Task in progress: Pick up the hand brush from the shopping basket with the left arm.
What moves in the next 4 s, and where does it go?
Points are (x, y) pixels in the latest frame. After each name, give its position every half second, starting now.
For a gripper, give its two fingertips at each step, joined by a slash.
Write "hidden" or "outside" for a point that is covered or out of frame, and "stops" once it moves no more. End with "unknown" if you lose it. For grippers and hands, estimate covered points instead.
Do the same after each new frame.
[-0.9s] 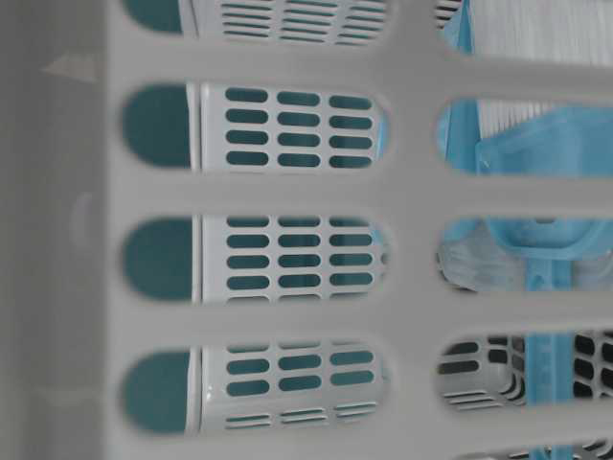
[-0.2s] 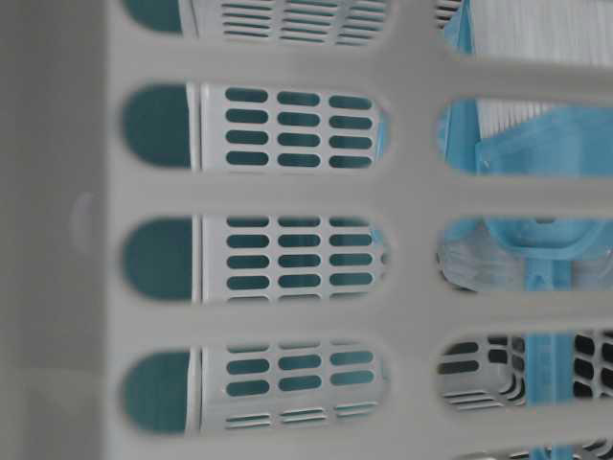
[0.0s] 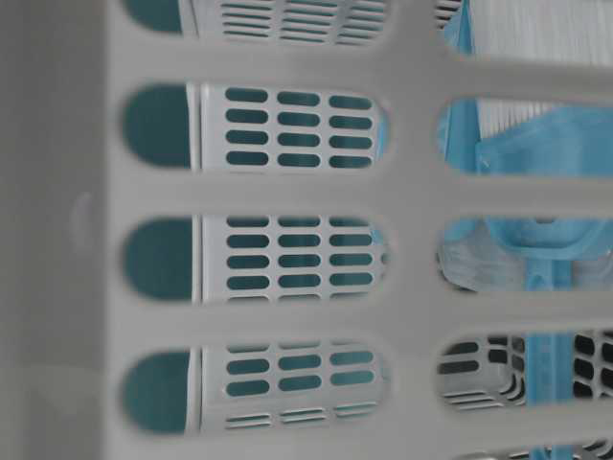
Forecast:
blue hand brush with white bristles: (547, 182) (547, 182) (547, 182) (547, 182) (547, 182) (550, 181) (548, 176) (391, 146) hidden
black robot gripper: outside (243, 353)/(248, 383) (501, 340)/(505, 368) (588, 345)/(588, 374) (611, 369)/(573, 442) (607, 353)/(598, 387) (595, 344)/(588, 375) (273, 307)/(260, 331) outside

